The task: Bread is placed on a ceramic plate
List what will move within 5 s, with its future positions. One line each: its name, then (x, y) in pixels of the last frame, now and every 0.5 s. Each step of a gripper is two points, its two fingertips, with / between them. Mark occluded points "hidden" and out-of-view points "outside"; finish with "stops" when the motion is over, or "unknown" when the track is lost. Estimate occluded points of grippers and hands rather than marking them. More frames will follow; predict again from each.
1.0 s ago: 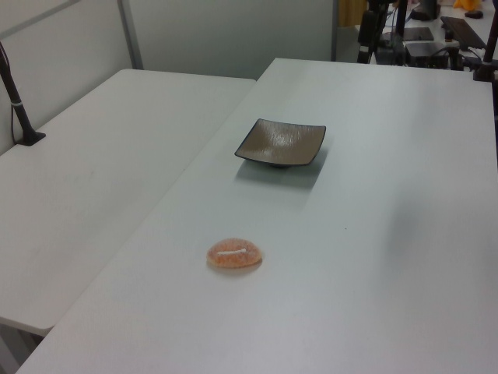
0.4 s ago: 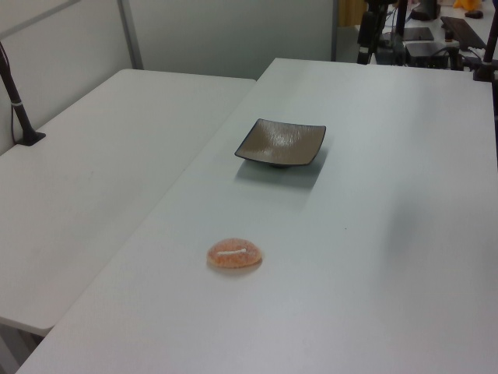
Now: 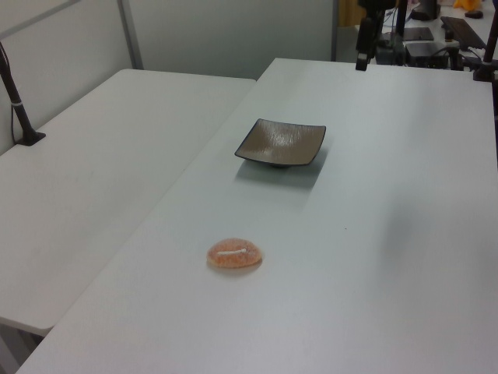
oval bread roll: (234, 254) (234, 254) (234, 254) (234, 254) (234, 254) (234, 254) (234, 254) (233, 255) (230, 242) (252, 171) (289, 113)
gripper: (369, 61)/(361, 73) (340, 87)/(333, 100) (284, 128)/(277, 143) (244, 176)/(239, 196) (233, 221)/(230, 246) (233, 243)/(231, 271) (234, 242)/(230, 270) (234, 251)/(232, 272) (229, 249)/(228, 257) (246, 176)/(242, 183) (291, 119)/(289, 124)

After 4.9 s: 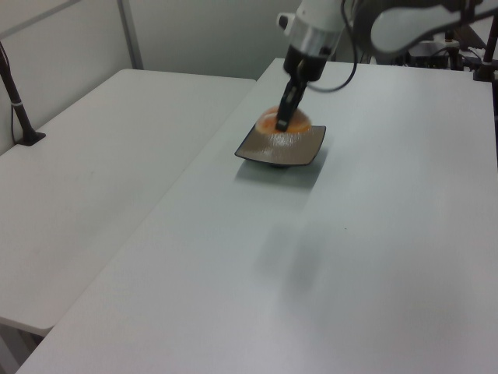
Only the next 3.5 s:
oval bread roll: (283, 121) (306, 89) (300, 89) (288, 114) (281, 139) (279, 148) stops
gripper: (282, 128)/(279, 134) (308, 95)/(308, 99) (304, 90)/(303, 94) (286, 119)/(285, 124) (280, 145)/(277, 153) (280, 130)/(275, 145) (328, 53)/(322, 62) (392, 28)/(380, 36)

